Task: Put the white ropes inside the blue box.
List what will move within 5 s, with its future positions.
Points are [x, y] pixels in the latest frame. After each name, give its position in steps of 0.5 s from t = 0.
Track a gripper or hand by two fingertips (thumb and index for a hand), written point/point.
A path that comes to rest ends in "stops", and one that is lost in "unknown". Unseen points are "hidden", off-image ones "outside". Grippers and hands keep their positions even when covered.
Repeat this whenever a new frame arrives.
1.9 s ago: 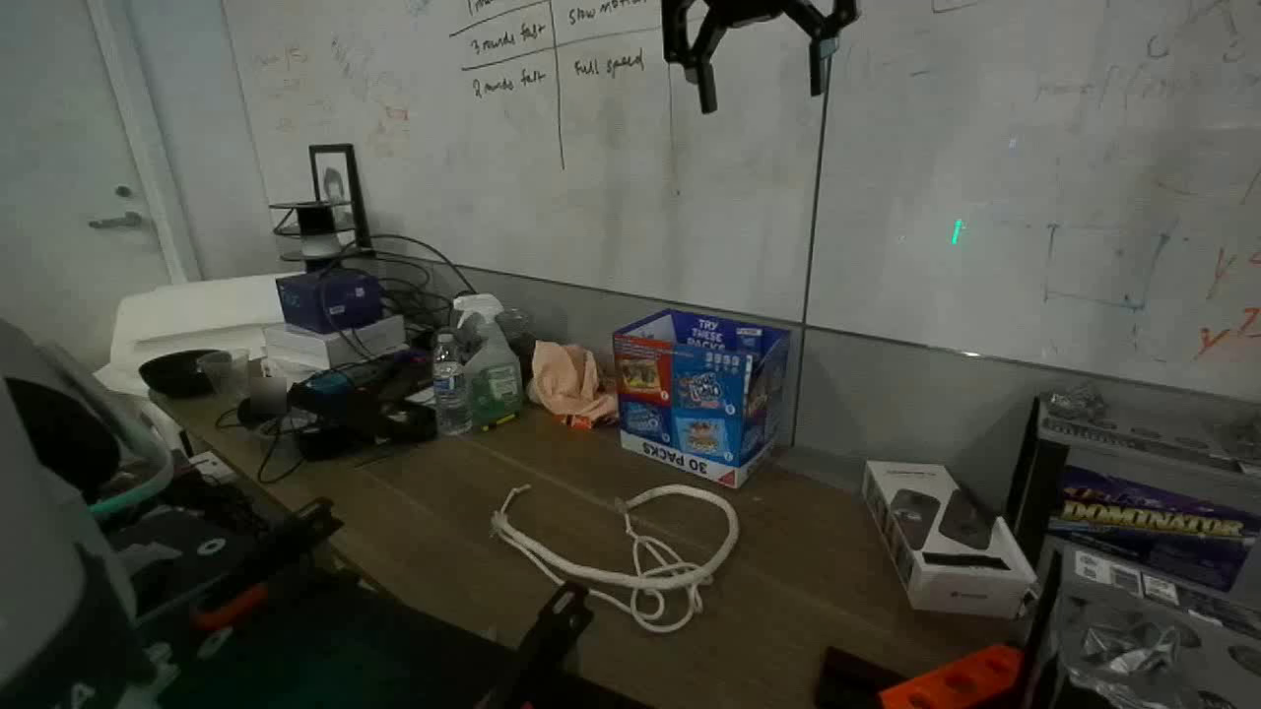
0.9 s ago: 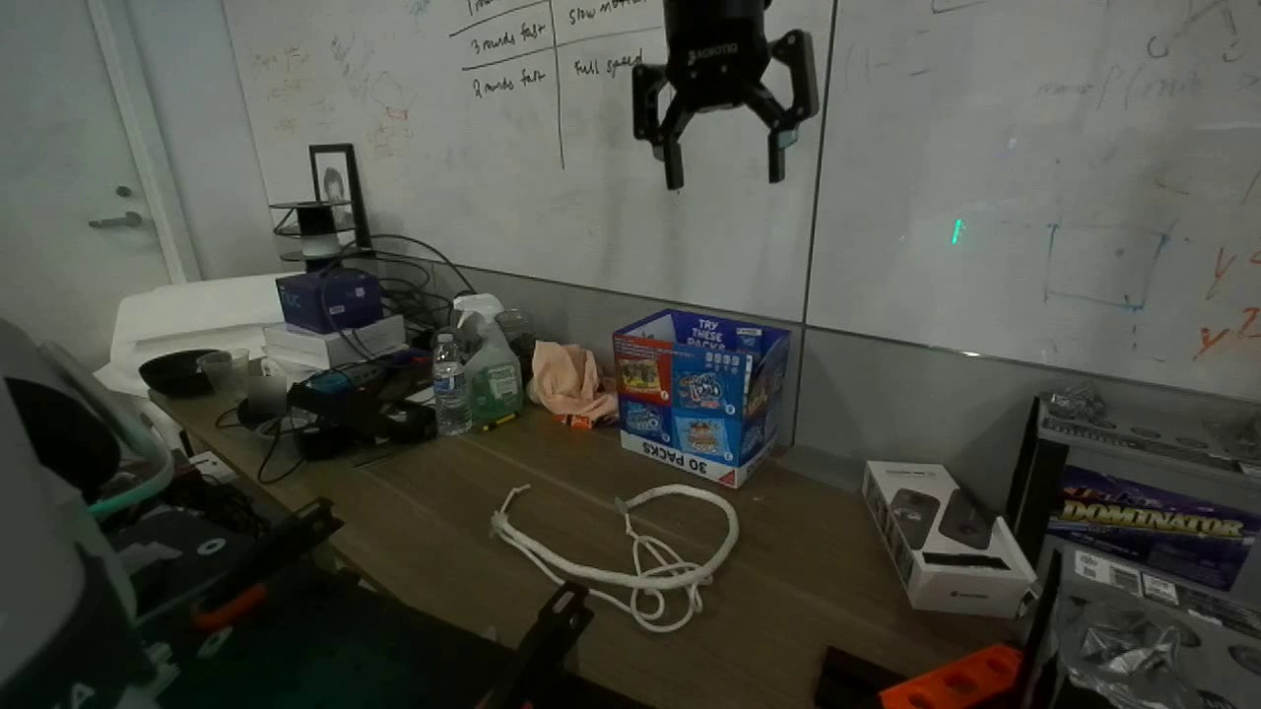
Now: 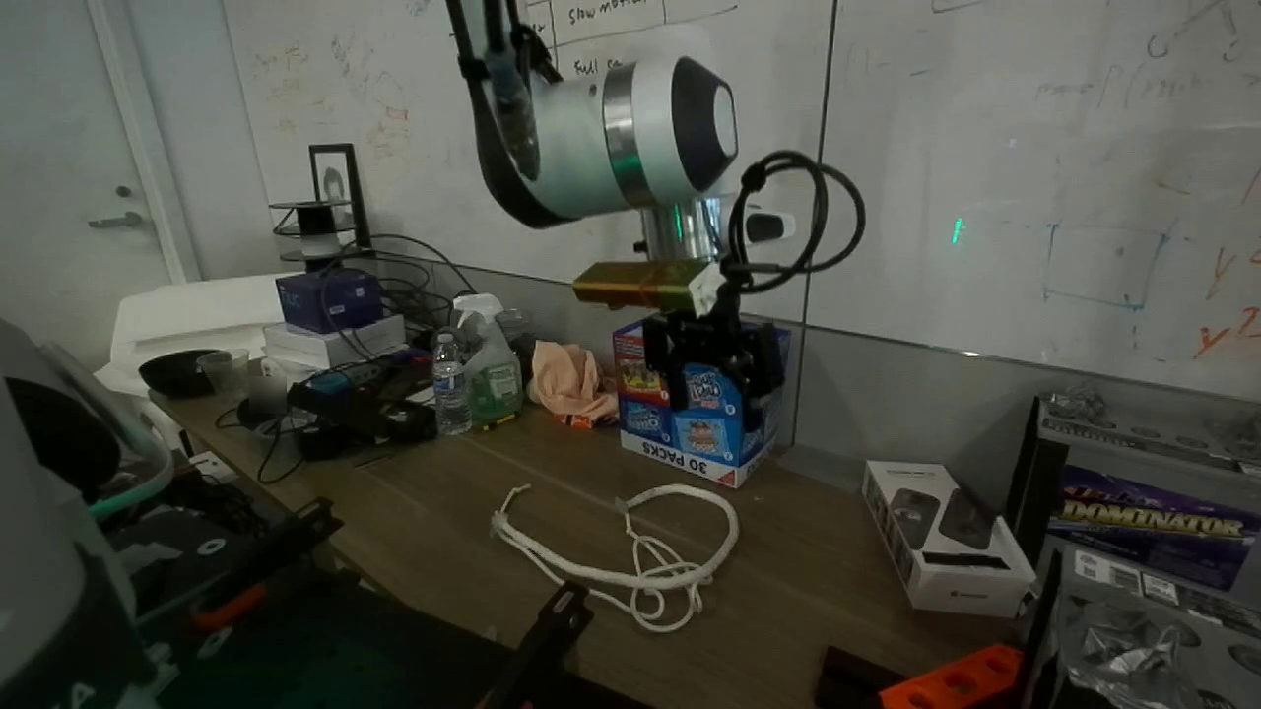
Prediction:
thick white rope: [634, 542] [634, 542] [634, 542] [634, 542] [634, 542] [634, 542] [634, 542] [634, 542] [634, 542] [636, 543] [623, 502]
gripper: [752, 426]/[683, 411] [725, 512]/[666, 481] [754, 532]/[694, 501] [751, 559]/[689, 527] [755, 575]/[693, 545] [755, 584]/[694, 556] [756, 583]/[697, 555] [757, 582]/[698, 553] [744, 583]/[710, 566] [730, 575]/[723, 572] [719, 491]/[712, 488]

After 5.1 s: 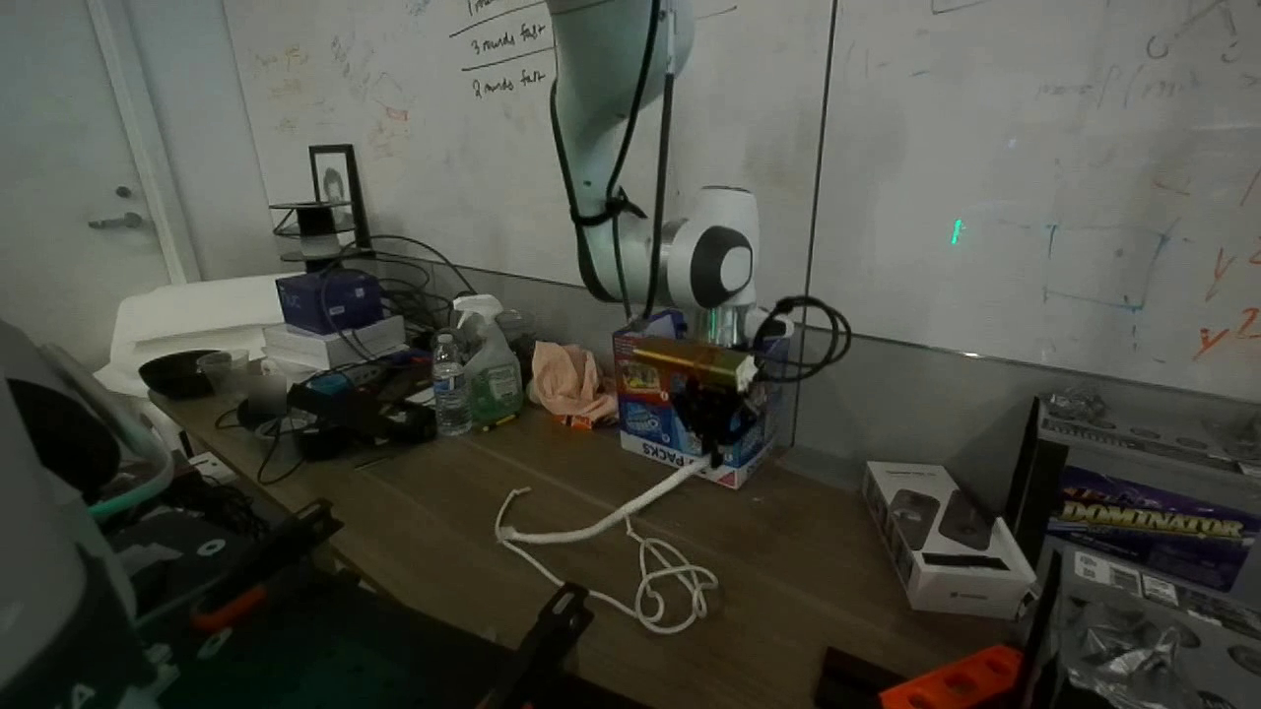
thick white rope: [621, 496] [655, 397] [661, 282] [685, 223] [730, 212] [775, 202] [762, 241] [744, 282] [715, 303] hidden hidden
gripper: [717, 470]/[711, 468] [699, 323]/[693, 322] [675, 188]/[671, 188] [698, 164]/[697, 163] [743, 164]/[742, 163] [765, 127]/[766, 127] [747, 176]/[747, 175] [736, 212]/[736, 212] [707, 244]/[708, 243] [712, 253]/[711, 252] [749, 215]/[735, 220]

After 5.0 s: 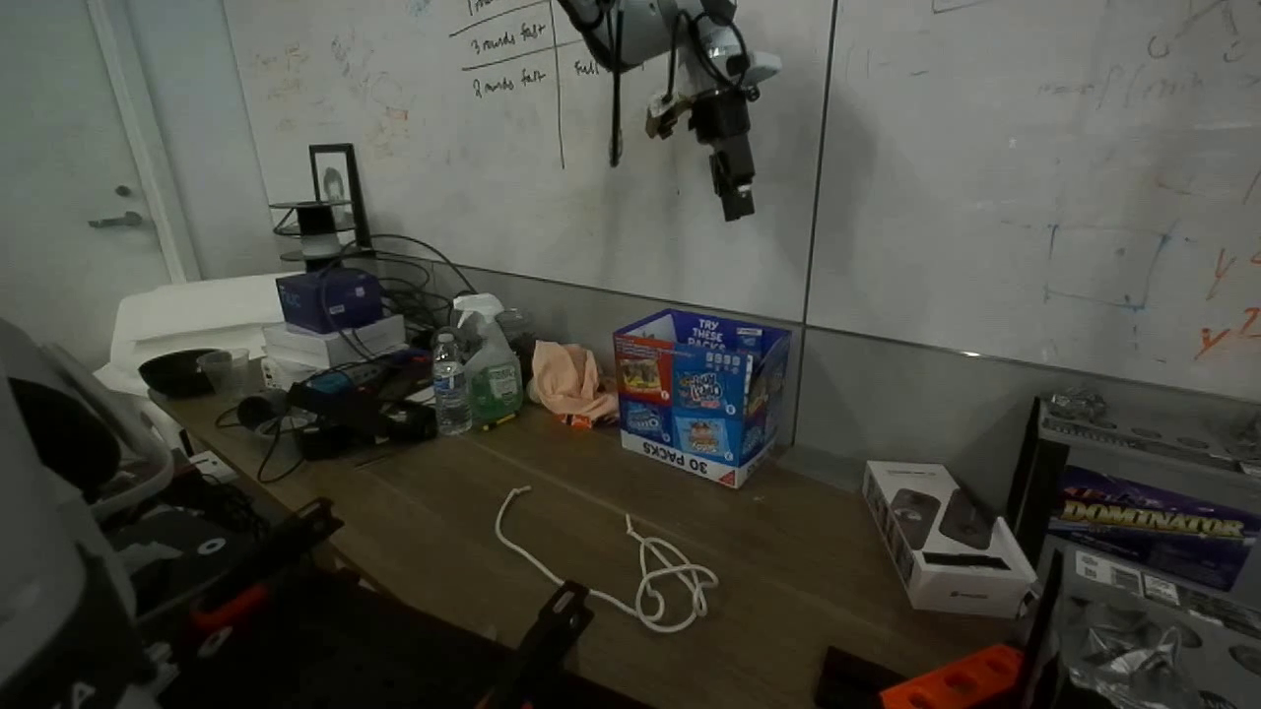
gripper: [749, 215]/[735, 220] [778, 229]/[740, 234] [761, 339]/[708, 336] [724, 444]/[658, 437] [692, 501]/[621, 495] [716, 517]/[647, 513] [754, 542]/[685, 541] [751, 569]/[680, 567] [746, 583]/[674, 580] [735, 600]/[663, 594] [722, 596]/[652, 588]

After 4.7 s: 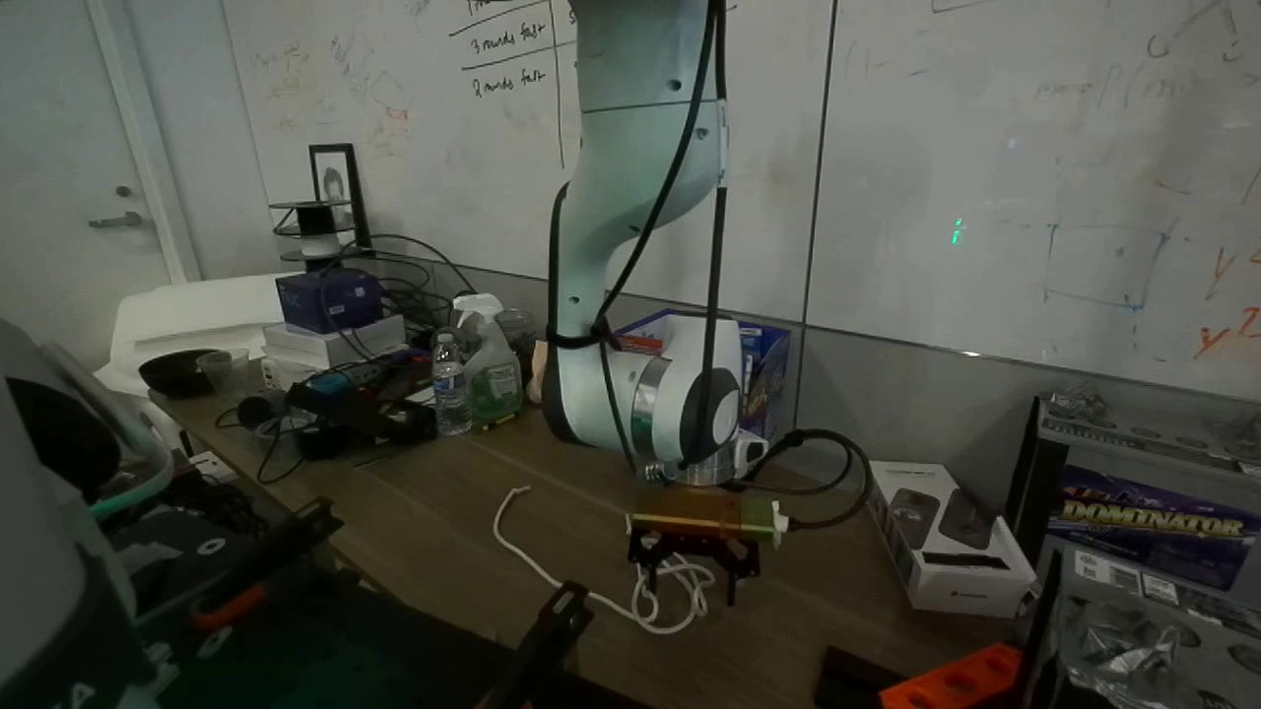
thin white rope: [633, 573] [626, 572] [619, 571] [611, 546] [612, 460] [633, 359] [666, 281] [698, 203] [712, 169] [716, 238] [719, 327]
gripper: [728, 600]/[657, 593] [713, 595]/[655, 589] [695, 592]/[677, 590] [681, 560]/[675, 559] [670, 409]/[666, 408] [674, 252]/[670, 251] [678, 94]/[674, 94] [698, 23]/[695, 23] outside [729, 98]/[726, 98] [734, 220]/[731, 220]

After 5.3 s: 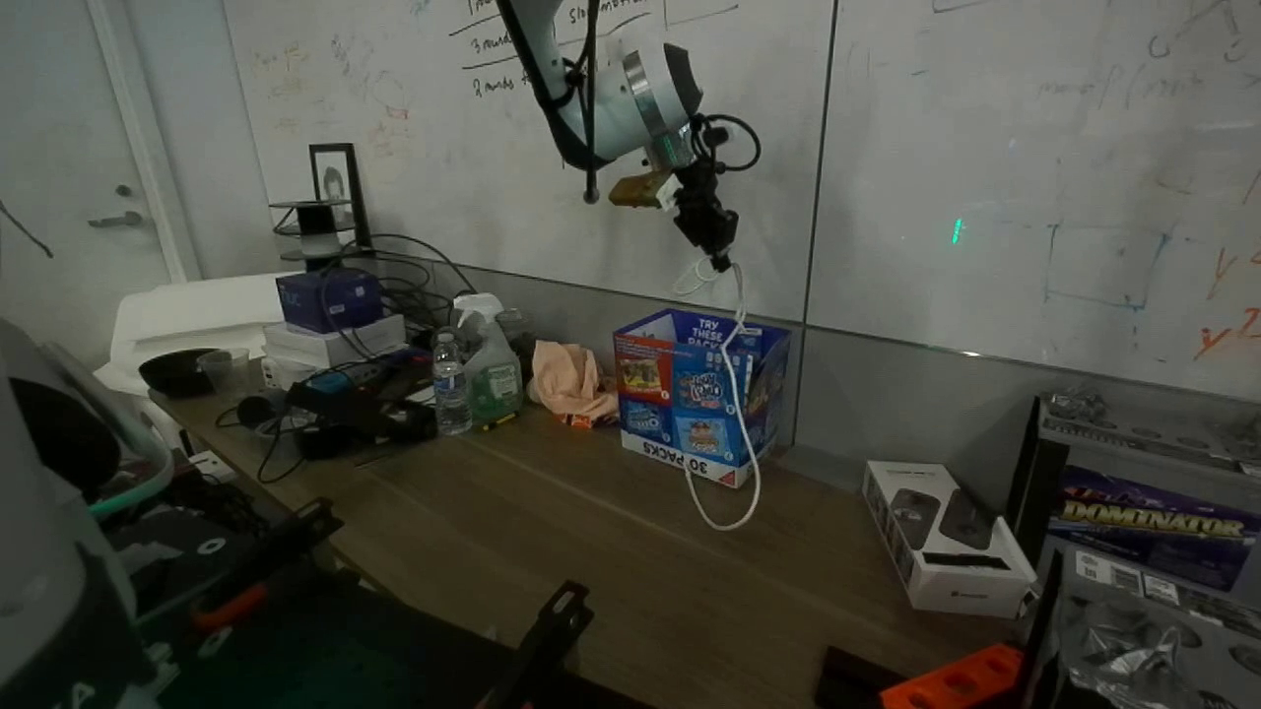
thin white rope: [721, 384] [716, 401] [723, 433] stops
human hand: outside [6, 75]/[20, 95] outside outside outside outside outside [11, 277]/[27, 285] [36, 278]/[59, 280] [67, 294]/[92, 294] [67, 295]/[93, 297]
gripper: [724, 270]/[721, 269] [709, 306]/[707, 306] [726, 315]/[706, 313] [746, 289]/[705, 289] [736, 282]/[687, 282] [688, 366]/[630, 358] [653, 417]/[593, 411] [667, 438]/[610, 435] [682, 463]/[627, 463] [686, 480]/[633, 481] [691, 489]/[639, 491]

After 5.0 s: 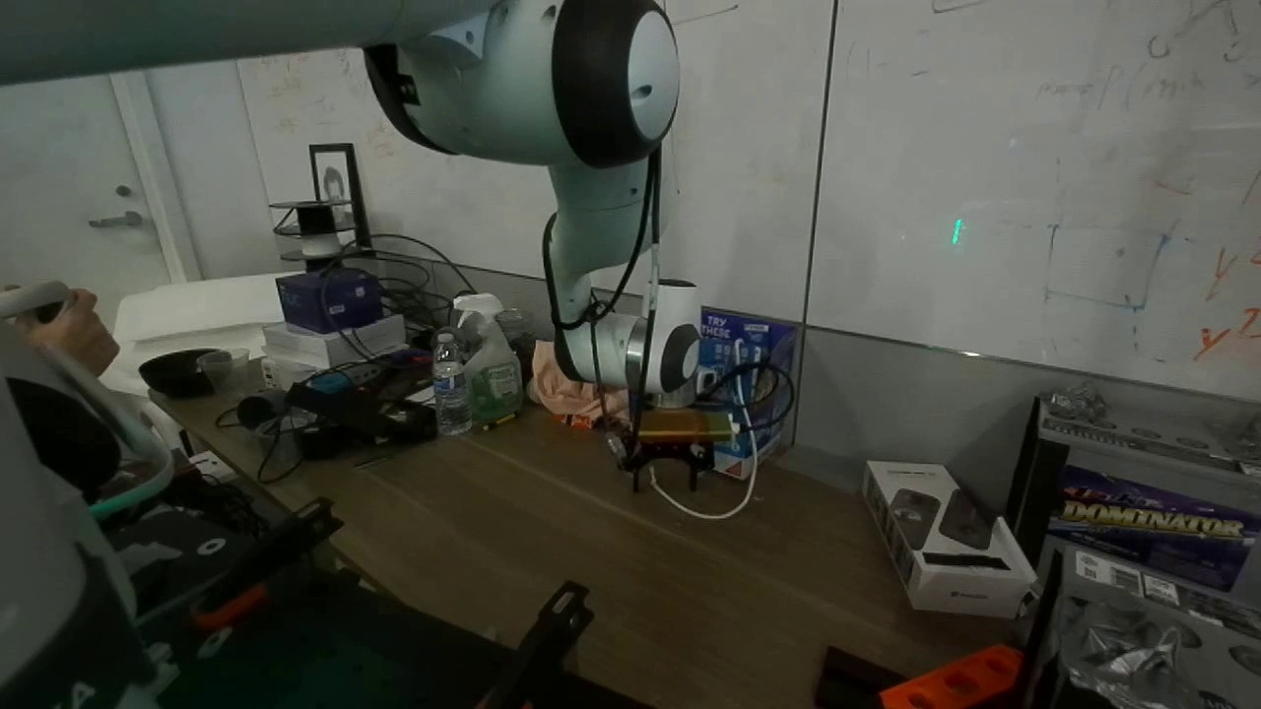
thin white rope: [719, 429] [719, 427] [719, 427] [719, 427] [719, 427] [719, 427] [719, 427] [721, 416] [705, 378] [688, 308] [686, 266]
human hand: [67, 295]/[93, 297] [64, 293]/[90, 293] [53, 289]/[79, 291] [51, 286]/[77, 288] [49, 288]/[75, 289] [39, 282]/[63, 286] outside outside outside outside outside
gripper: [691, 489]/[639, 491] [695, 487]/[643, 489] [697, 492]/[644, 495] [690, 492]/[637, 493] [684, 491]/[633, 491] [669, 490]/[646, 490] [659, 489]/[651, 489] [680, 422]/[671, 423] [681, 296]/[673, 298] [655, 154]/[647, 155] [671, 58]/[664, 60]

